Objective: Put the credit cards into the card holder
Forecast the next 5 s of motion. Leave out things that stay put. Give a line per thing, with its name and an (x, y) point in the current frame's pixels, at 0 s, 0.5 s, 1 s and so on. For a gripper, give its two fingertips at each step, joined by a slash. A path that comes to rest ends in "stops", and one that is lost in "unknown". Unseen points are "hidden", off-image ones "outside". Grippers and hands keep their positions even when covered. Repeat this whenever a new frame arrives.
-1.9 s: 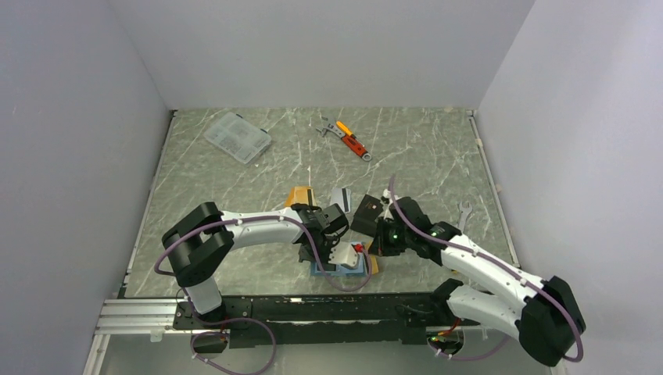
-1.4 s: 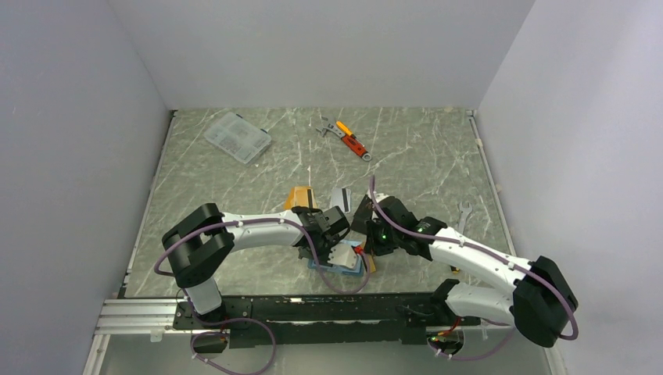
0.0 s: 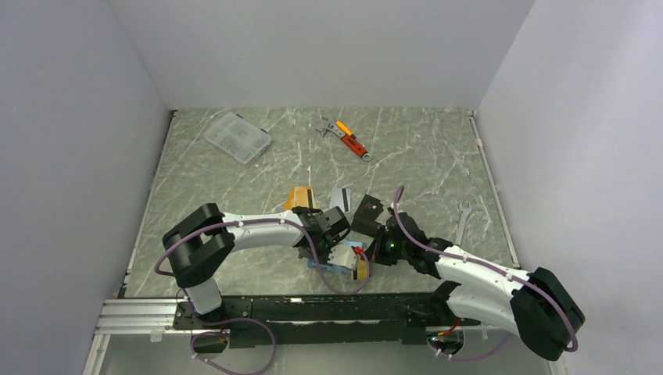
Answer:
robot's left gripper: (311, 251)/(311, 251) (311, 251)/(311, 251) (311, 252)/(311, 252) (311, 252)/(311, 252) (311, 252)/(311, 252) (311, 252)/(311, 252) (311, 252)/(311, 252) (311, 252)/(311, 252) (311, 252)/(311, 252) (308, 253)/(308, 253) (298, 241)/(298, 241)
robot's right gripper: (363, 256)/(364, 256) (366, 260)/(366, 260) (363, 262)/(363, 262) (366, 262)/(366, 262) (367, 266)/(368, 266) (359, 261)/(360, 261) (365, 265)/(365, 265) (366, 267)/(367, 267) (366, 267)/(366, 267) (363, 255)/(363, 255) (348, 245)/(348, 245)

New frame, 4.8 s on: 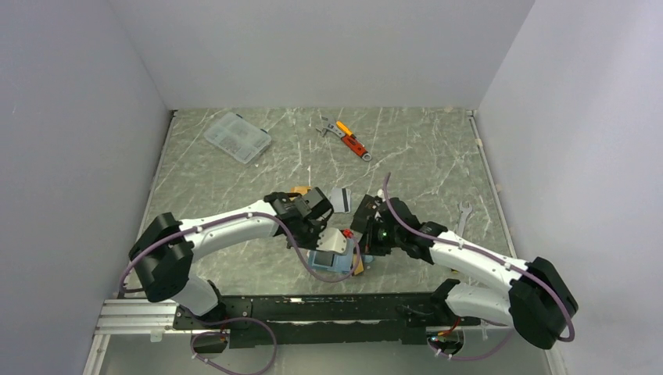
gold card with black stripe: (358, 263) (352, 260) (346, 257) (337, 256) (341, 260) (346, 265) (344, 265) (344, 262) (344, 258) (344, 251) (343, 248)
robot's left gripper: (303, 242)/(303, 242) (297, 242)/(297, 242) (311, 241)/(311, 241) (317, 243)/(317, 243) (318, 245)/(318, 245) (315, 254)/(315, 254) (315, 253)/(315, 253) (310, 253)/(310, 253) (308, 254)/(308, 254) (309, 256)/(309, 256) (312, 263)/(312, 263)
robot's right gripper: (355, 250)/(355, 250) (343, 246)/(343, 246) (341, 244)/(341, 244) (333, 242)/(333, 242) (343, 244)/(343, 244) (345, 253)/(345, 253) (342, 253)/(342, 253) (343, 249)/(343, 249) (341, 247)/(341, 247) (342, 244)/(342, 244) (343, 242)/(343, 242)

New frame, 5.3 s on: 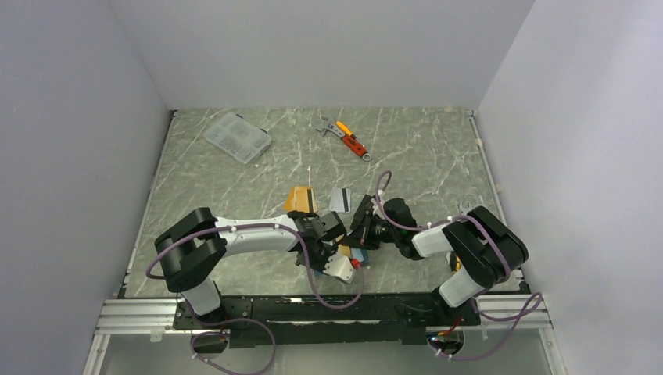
gold card with black stripe: (343, 250) (342, 250) (341, 250) (337, 250) (335, 250) (333, 251) (330, 254) (328, 256) stops
robot's left gripper: (313, 264)/(313, 264) (313, 264)/(313, 264) (313, 264)/(313, 264) (313, 264)/(313, 264) (313, 263)/(313, 263) (313, 263)/(313, 263) (312, 263)/(312, 263) (312, 262)/(312, 262) (312, 262)/(312, 262) (311, 261)/(311, 261) (302, 242)/(302, 242)
robot's right gripper: (342, 242)/(342, 242) (344, 246)/(344, 246) (343, 247)/(343, 247) (336, 247)/(338, 248) (342, 249)/(350, 251) (347, 253)/(348, 253) (338, 255)/(338, 255) (340, 255)/(340, 255) (338, 258)/(338, 258) (336, 257)/(338, 257) (355, 239)/(368, 241)

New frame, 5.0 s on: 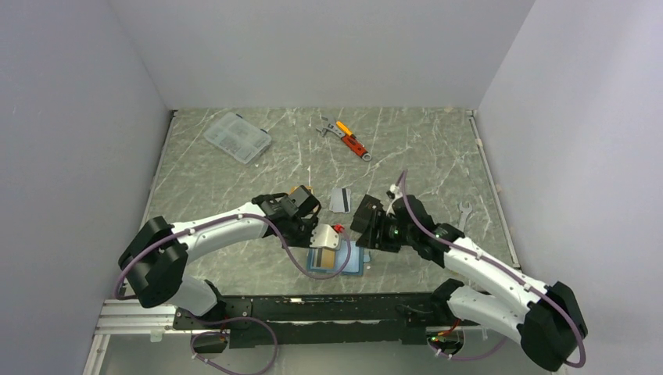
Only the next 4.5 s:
blue card holder: (336, 257) (336, 257) (337, 255) (338, 251) (343, 239) (339, 229) (331, 218) (321, 203) (318, 201) (319, 219)
gold card with black stripe: (325, 258) (325, 258) (326, 256) (327, 254) (332, 240) (328, 230) (318, 220) (308, 205) (308, 202) (309, 214)
robot's left gripper: (302, 242)/(302, 242) (304, 248)/(304, 248) (308, 254)/(308, 254) (311, 254)/(311, 254) (313, 214)/(310, 244) (277, 178)/(286, 207) (271, 190)/(285, 212) (286, 197)/(296, 216) (291, 197)/(297, 217) (302, 206)/(304, 230)
robot's right gripper: (357, 243)/(370, 245) (355, 269)/(367, 274) (350, 264)/(359, 269) (352, 259)/(356, 262) (354, 244)/(355, 244) (349, 239)/(349, 239) (344, 227)/(344, 227) (334, 213)/(334, 212) (333, 210)/(333, 210) (324, 226)/(324, 226)

